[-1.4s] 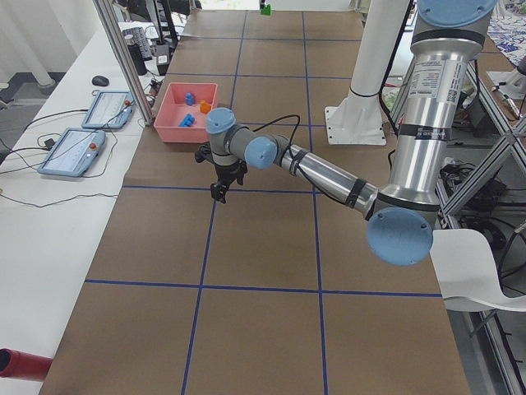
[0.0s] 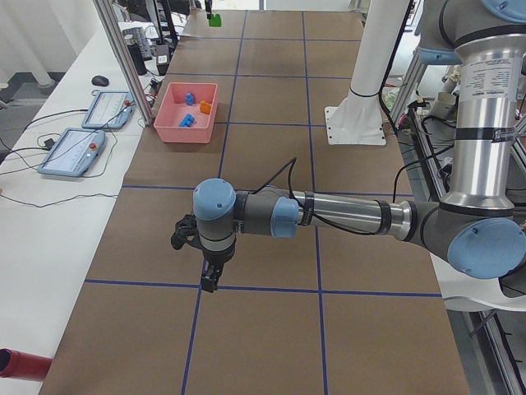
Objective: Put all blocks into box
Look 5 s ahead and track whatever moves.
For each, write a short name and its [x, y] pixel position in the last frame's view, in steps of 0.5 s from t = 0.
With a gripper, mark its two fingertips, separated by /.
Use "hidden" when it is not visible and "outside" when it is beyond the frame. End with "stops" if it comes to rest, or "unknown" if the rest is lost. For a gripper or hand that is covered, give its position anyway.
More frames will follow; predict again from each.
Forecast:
green block: [215, 21] [205, 44] [196, 68] [196, 87] [198, 104] [200, 121] stops
robot's left gripper: [214, 287]/[228, 259] [216, 287]/[229, 258] [218, 288]/[230, 259] [218, 288]/[230, 259] [218, 288]/[230, 259] [218, 289]/[230, 259] [227, 299]/[238, 269] [228, 300]/[238, 269] [225, 291]/[235, 261] [222, 282]/[233, 253] [222, 279]/[234, 250]
robot's right gripper: [210, 20]/[210, 18] [200, 43]/[201, 41] [190, 67]/[192, 64] [183, 91]/[186, 88] [186, 103]/[188, 100] [183, 101]/[190, 92] [180, 75]/[186, 64] [192, 40]/[194, 31] [222, 19]/[220, 12] [252, 7]/[249, 0] [272, 6]/outside

